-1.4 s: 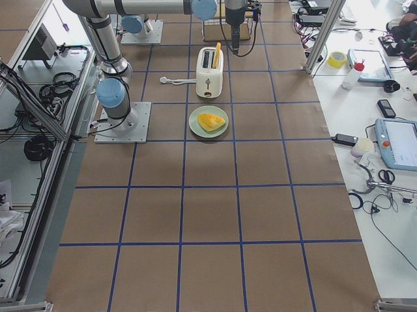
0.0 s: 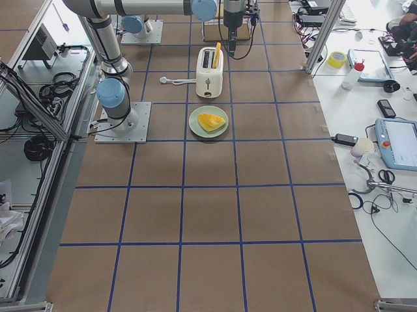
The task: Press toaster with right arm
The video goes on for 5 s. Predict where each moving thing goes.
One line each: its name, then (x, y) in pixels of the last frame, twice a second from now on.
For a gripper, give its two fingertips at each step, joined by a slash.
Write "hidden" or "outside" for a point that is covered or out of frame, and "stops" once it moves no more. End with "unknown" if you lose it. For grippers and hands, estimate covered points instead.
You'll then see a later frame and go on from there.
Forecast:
robot gripper: (231, 56)/(233, 56) (222, 65)/(223, 65) (214, 73)/(216, 73) (210, 79)/(211, 79) (209, 83)/(210, 83) (208, 85)/(209, 85) (208, 87)/(209, 87) (208, 88)/(209, 88) (208, 88)/(210, 88) (209, 86)/(211, 86) (216, 72)/(217, 72)

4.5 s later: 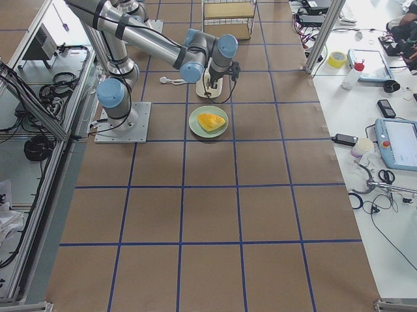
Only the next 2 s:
robot gripper: (209, 86)/(210, 86) (216, 73)/(217, 73) (221, 63)/(222, 63) (227, 55)/(228, 55) (231, 52)/(233, 52)

